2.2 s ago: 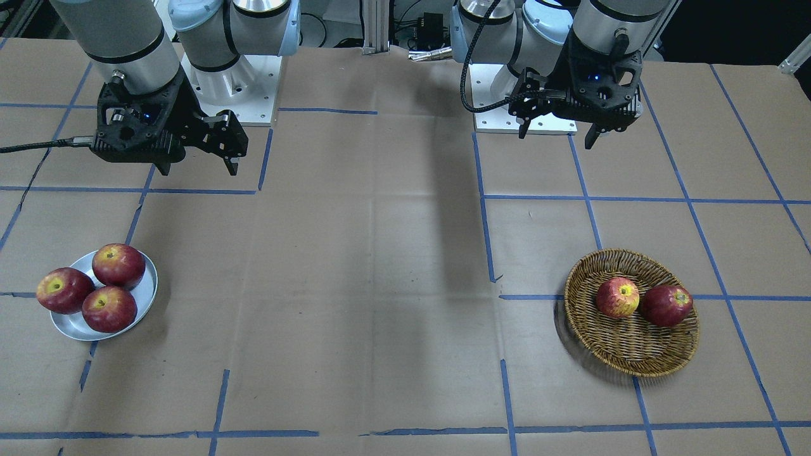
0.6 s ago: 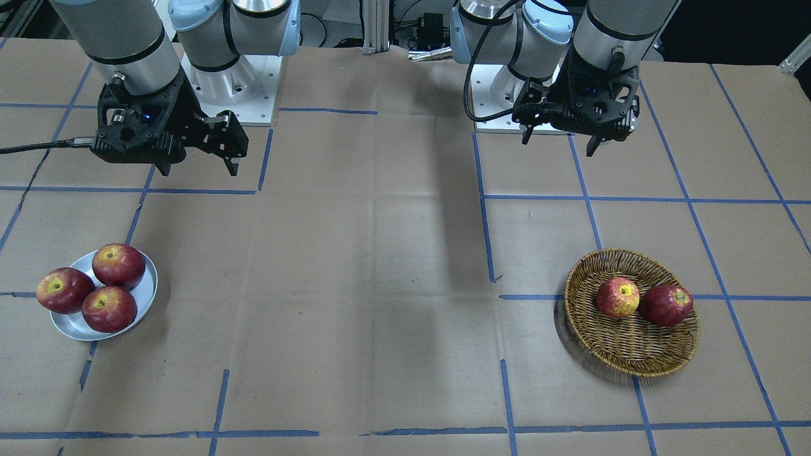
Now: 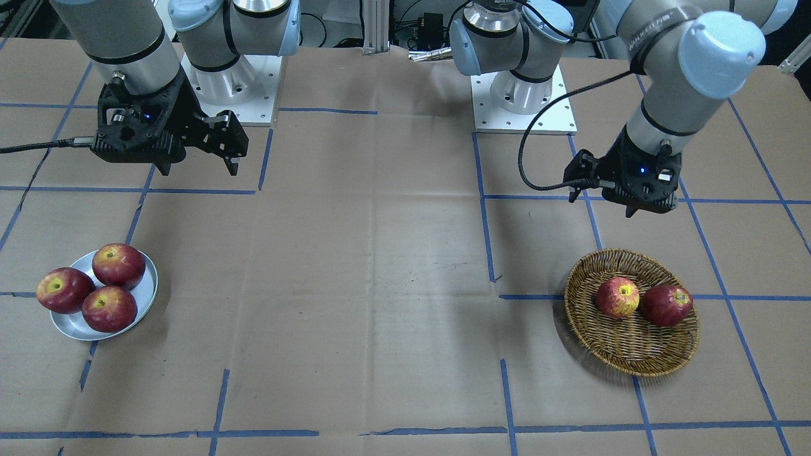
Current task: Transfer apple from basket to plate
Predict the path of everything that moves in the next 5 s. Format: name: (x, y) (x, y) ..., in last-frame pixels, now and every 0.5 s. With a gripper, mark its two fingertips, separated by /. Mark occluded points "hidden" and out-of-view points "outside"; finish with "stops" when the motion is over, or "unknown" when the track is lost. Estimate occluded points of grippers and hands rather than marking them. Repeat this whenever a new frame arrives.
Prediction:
red-yellow apple: (617, 298) (617, 298) (617, 298) (617, 298) (599, 301) (533, 302) (437, 302) (373, 301) stops
robot's left gripper: (623, 214)/(572, 200) (639, 272)/(592, 259) (647, 297)/(601, 285) (635, 303)/(593, 291) (623, 304)/(596, 296) (541, 304)/(512, 296) (417, 309)/(391, 301) (385, 306)/(360, 298) (386, 305)/(356, 296) (414, 292)/(362, 281) (523, 211)/(459, 199)

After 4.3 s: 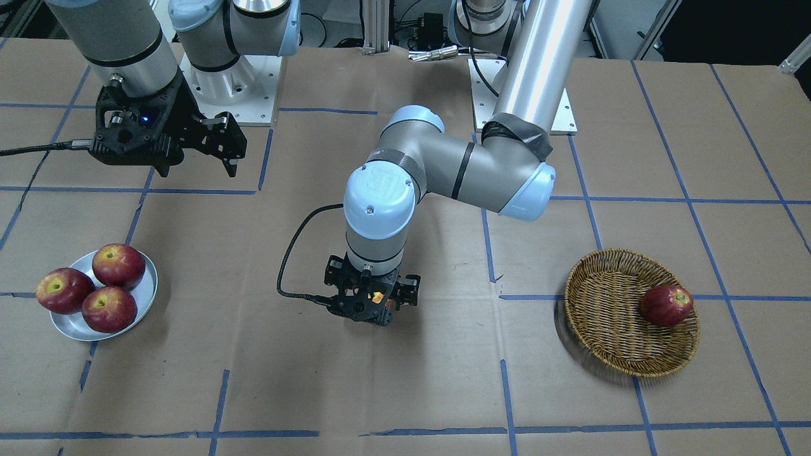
red-yellow apple: (373, 300) (373, 300) (373, 300) (373, 300) (373, 300) (373, 300) (373, 300) (373, 300) (373, 300) (351, 294) (273, 286)
robot's left gripper: (398, 304)/(350, 292) (471, 248)/(411, 235) (572, 178)/(505, 168) (574, 166)/(510, 153) (585, 159)/(523, 148) stops
robot's right gripper: (233, 174)/(171, 173) (234, 173)/(172, 173) (246, 178)/(185, 177) (335, 205)/(277, 206) (394, 247)/(343, 250) (397, 281)/(350, 284) (397, 295)/(351, 299) (395, 296)/(352, 301) (388, 300)/(360, 303) (383, 296)/(353, 299) (295, 281)/(261, 282)

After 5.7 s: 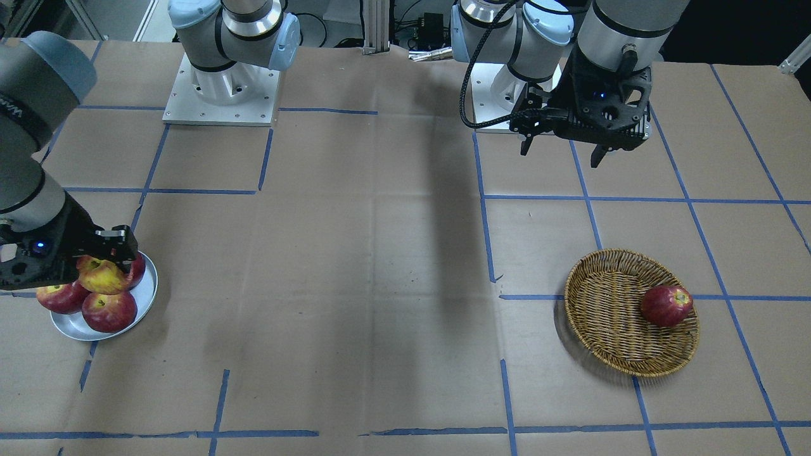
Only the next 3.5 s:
red-yellow apple: (103, 272) (92, 273) (81, 273) stops
robot's right gripper: (131, 270)/(96, 274) (87, 270)/(52, 276) (92, 270)/(57, 276) (98, 266)/(47, 274) (95, 250)/(32, 260) (171, 218)/(108, 225) (234, 180)/(173, 184) (232, 170)/(170, 173)

